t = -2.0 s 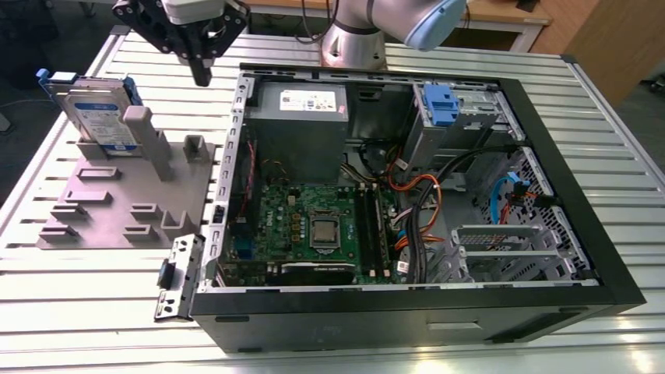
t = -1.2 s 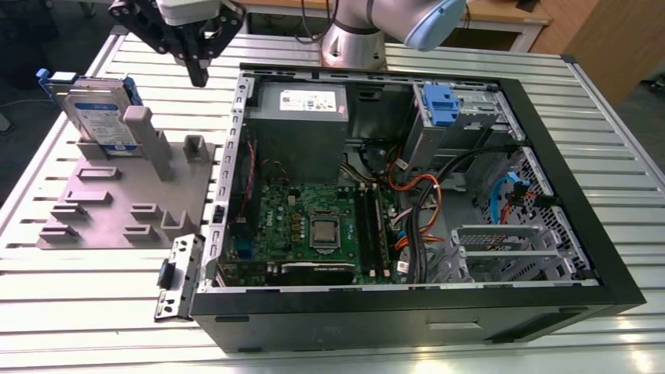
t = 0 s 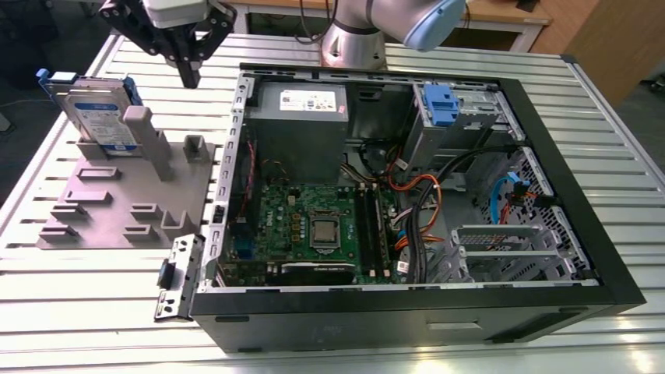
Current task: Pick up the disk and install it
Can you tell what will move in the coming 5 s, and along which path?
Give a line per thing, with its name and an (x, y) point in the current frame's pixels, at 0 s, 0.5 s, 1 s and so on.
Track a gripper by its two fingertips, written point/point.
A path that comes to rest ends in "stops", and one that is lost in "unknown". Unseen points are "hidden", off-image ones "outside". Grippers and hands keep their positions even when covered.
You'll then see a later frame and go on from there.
gripper: (193, 83)/(193, 83) (188, 84)/(187, 84) (179, 83)/(178, 83) (176, 83)/(175, 83) (176, 82)/(176, 82) (176, 81)/(175, 81) (171, 81)/(171, 81) (165, 80)/(165, 80) (159, 80)/(159, 80) (155, 79)/(155, 79) (151, 78)/(151, 78)

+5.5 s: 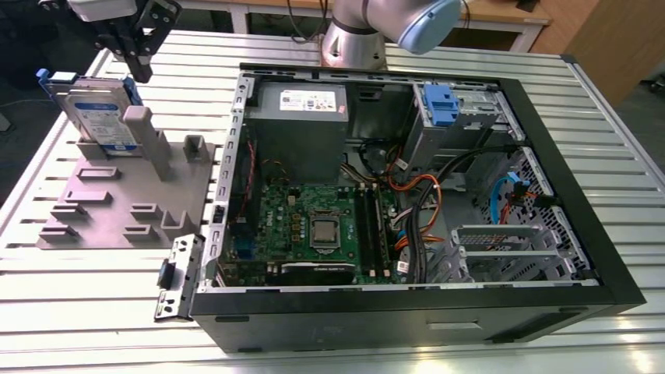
gripper: (145, 78)/(145, 77) (137, 77)/(137, 77) (132, 76)/(132, 76) (131, 73)/(130, 73) (124, 70)/(123, 70) (112, 68)/(112, 68) (112, 68)/(111, 68) (111, 68)/(110, 68) (110, 69)/(110, 69) (109, 69)/(108, 69) (104, 68)/(104, 68)

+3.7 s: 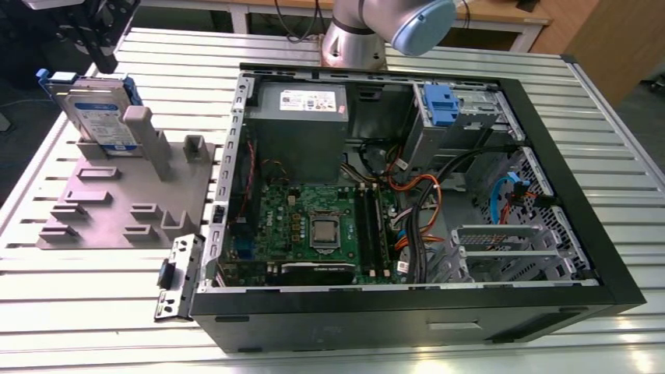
gripper: (111, 69)/(110, 68) (110, 69)/(109, 69) (107, 69)/(107, 69) (101, 68)/(101, 68) (97, 68)/(96, 68) (96, 69)/(95, 69) (95, 69)/(94, 69) (93, 70)/(93, 70) stops

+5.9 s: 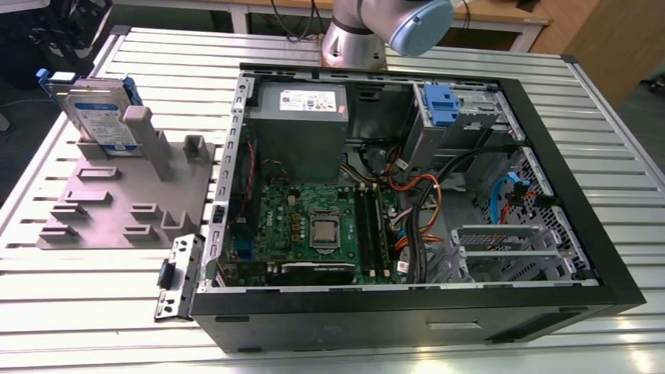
gripper: (87, 71)/(86, 71) (86, 71)/(85, 71) (85, 71)/(85, 71) (84, 71)/(83, 71) (80, 71)/(79, 71) (75, 69)/(74, 69) (67, 68)/(67, 68) (57, 68)/(57, 68) stops

